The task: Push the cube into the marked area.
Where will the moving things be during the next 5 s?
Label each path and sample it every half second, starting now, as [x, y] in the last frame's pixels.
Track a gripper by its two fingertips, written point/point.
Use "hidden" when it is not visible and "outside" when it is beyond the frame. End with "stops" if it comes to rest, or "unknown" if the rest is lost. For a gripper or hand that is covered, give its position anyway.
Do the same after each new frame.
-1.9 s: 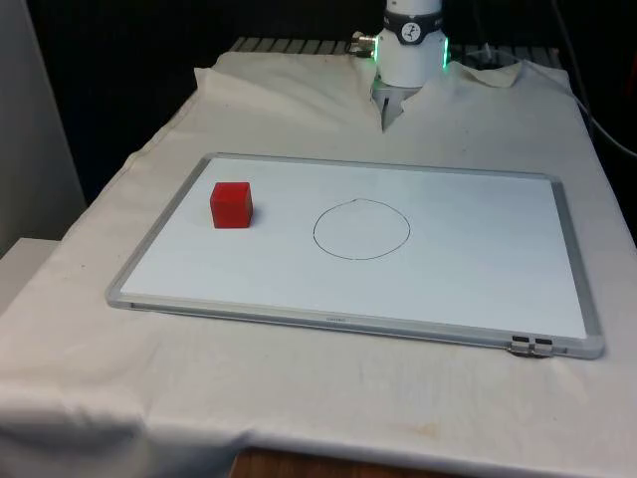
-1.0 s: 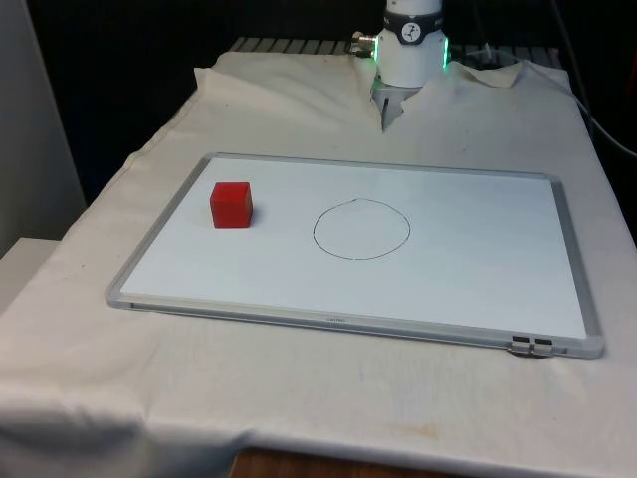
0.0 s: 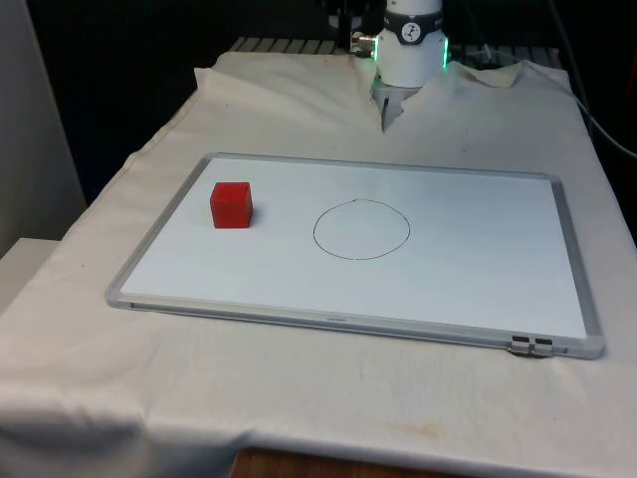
black robot gripper: [340, 48]/[346, 48] [306, 94]/[312, 94] [269, 132]/[275, 132] [234, 150]/[240, 150] [196, 161]/[202, 161] [167, 170]/[173, 171] [166, 191]/[172, 192] [167, 195]/[173, 196] [184, 194]/[190, 195] [201, 202]/[207, 202] [210, 207]/[216, 207]

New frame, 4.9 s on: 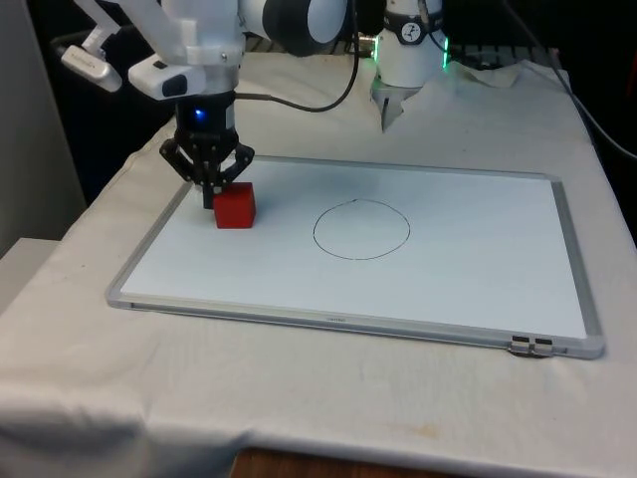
red cube: [234, 205] [253, 202] [268, 201] [283, 199] [302, 202] [326, 212] [354, 215] [375, 216] [384, 216] stops
black robot gripper: [206, 207]/[212, 207] [227, 205]/[233, 205] [245, 201]/[250, 200] [262, 196]/[267, 194] [282, 195]/[287, 193] [302, 207]/[308, 205] [327, 210]/[333, 208] [346, 208]/[352, 206] [345, 208]/[351, 207] [328, 201]/[334, 200] [315, 185]/[321, 184]

